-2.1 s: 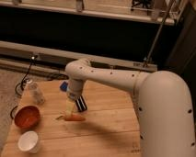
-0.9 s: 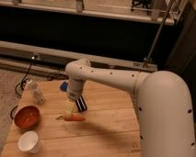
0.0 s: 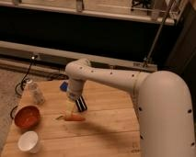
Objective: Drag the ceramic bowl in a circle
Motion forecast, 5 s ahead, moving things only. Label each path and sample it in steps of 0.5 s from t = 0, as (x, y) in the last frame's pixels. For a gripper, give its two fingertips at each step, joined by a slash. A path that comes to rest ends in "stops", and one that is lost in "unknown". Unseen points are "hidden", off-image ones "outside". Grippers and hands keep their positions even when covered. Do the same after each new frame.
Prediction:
red ceramic bowl: (27, 117) (27, 117) (27, 117) (27, 117) (27, 117) (27, 117) (27, 117) (27, 117) (36, 115) (55, 106) (66, 106)
robot's right gripper: (74, 101)/(68, 117) (74, 101)/(68, 117) (72, 100)/(65, 116) (62, 98)/(49, 112) (55, 98)/(39, 113) (51, 100)/(33, 113) (46, 103)/(29, 117) (41, 110)/(31, 121) (46, 114)/(45, 115) (64, 99)/(64, 100) (72, 100)/(71, 101)

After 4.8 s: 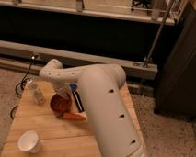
red ceramic bowl: (61, 103) (74, 111) (72, 131) (56, 128) (60, 112) (71, 103) (85, 110) (76, 122) (58, 129) (45, 121) (55, 105)
orange carrot: (73, 116) (72, 123) (66, 144) (77, 155) hidden hidden hidden hidden hidden hidden hidden
black and white striped eraser: (80, 101) (86, 104) (89, 108) (89, 108) (89, 108) (93, 109) (104, 111) (107, 112) hidden hidden hidden
robot's right gripper: (67, 98)/(67, 99) (83, 107)/(82, 108) (82, 125)/(81, 126) (65, 122)/(64, 123) (61, 103)/(61, 104) (79, 101)/(78, 102) (91, 110)/(91, 110) (84, 114)/(83, 115) (63, 117)/(62, 119) (49, 110)/(49, 111) (61, 99)/(60, 100)

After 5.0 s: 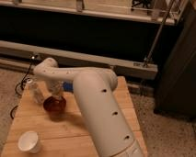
red ceramic bowl: (55, 105) (72, 107) (76, 123) (63, 132) (62, 123) (64, 112) (71, 103) (84, 116) (71, 130) (55, 128) (51, 114)
robot's right gripper: (61, 99)/(60, 100) (79, 100)/(78, 101) (84, 112)/(83, 113) (69, 122)/(68, 123) (53, 111)/(53, 112) (56, 99)/(56, 100) (77, 98)/(76, 99) (90, 107)/(89, 108) (78, 120)/(78, 121) (58, 118)/(57, 119) (53, 104)/(52, 105)

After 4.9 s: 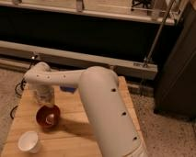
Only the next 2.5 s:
red ceramic bowl: (48, 116) (62, 103) (81, 110) (86, 122) (67, 133) (54, 133)
robot's right gripper: (51, 107)/(51, 108) (66, 96)/(66, 97) (92, 102)/(91, 102) (95, 113)/(94, 114) (69, 125)/(69, 126) (52, 118)/(52, 119)

